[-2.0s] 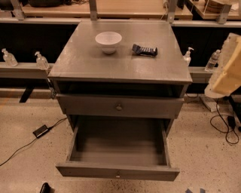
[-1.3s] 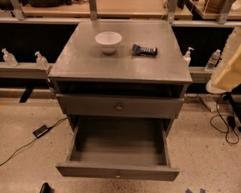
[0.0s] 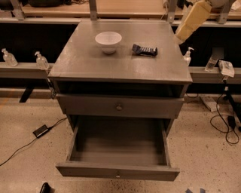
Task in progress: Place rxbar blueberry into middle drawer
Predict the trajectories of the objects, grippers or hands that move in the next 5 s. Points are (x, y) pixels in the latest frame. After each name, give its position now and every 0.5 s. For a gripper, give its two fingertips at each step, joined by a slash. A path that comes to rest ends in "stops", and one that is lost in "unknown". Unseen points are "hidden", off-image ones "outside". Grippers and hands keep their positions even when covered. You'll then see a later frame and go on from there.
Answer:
dark blue rxbar snack bar: (145, 51) (145, 51) (145, 51) (145, 51) (145, 51) (145, 51) (145, 51) (143, 53) (142, 55) stops
robot gripper with yellow fingers: (176, 42)/(189, 6) (170, 44)/(181, 6) (161, 47)/(172, 12) (149, 50)/(163, 21) (141, 56)/(155, 30) (136, 61)/(150, 38) (136, 62)/(147, 41) (133, 62)/(140, 47) (133, 60)/(138, 51) stops

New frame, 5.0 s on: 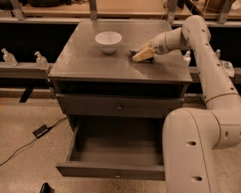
robot gripper with yellow fingers: (133, 59)/(138, 51) (133, 59)/(138, 51) (133, 59)/(138, 51) (133, 59)/(138, 51) (133, 59)/(138, 51) (133, 59)/(138, 51) (133, 59)/(138, 51) (133, 59)/(138, 51) (133, 59)/(138, 51) (133, 60)/(140, 48) (133, 61)/(143, 44)

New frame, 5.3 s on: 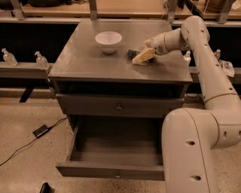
dark blue rxbar snack bar: (140, 56) (140, 56) (140, 56) (140, 57) (140, 57) (140, 57) (137, 52) (129, 42) (125, 32) (137, 36) (143, 43)
robot gripper with yellow fingers: (133, 62)/(144, 42) (132, 61)/(141, 45) (132, 60)/(137, 49) (131, 59)/(136, 51) (131, 58)/(136, 51) (131, 58)/(136, 51) (128, 54)/(132, 46) (121, 44)/(124, 34) (116, 35)/(119, 24) (127, 38)/(130, 27) (133, 45)/(136, 34)

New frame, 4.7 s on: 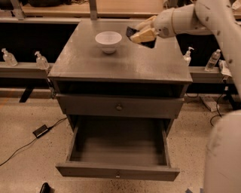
dark blue rxbar snack bar: (141, 37) (144, 46) (147, 55) (148, 69) (148, 92) (145, 104) (145, 116) (146, 126) (147, 135) (146, 143) (142, 144)
robot gripper with yellow fingers: (131, 39)/(134, 28) (134, 48)/(137, 36) (136, 57)/(140, 45) (138, 71)/(142, 58) (136, 94)/(142, 81) (134, 106)/(138, 93) (134, 119)/(138, 107) (136, 128)/(140, 117) (138, 137)/(142, 127) (137, 144)/(140, 135) (134, 145)/(137, 136)

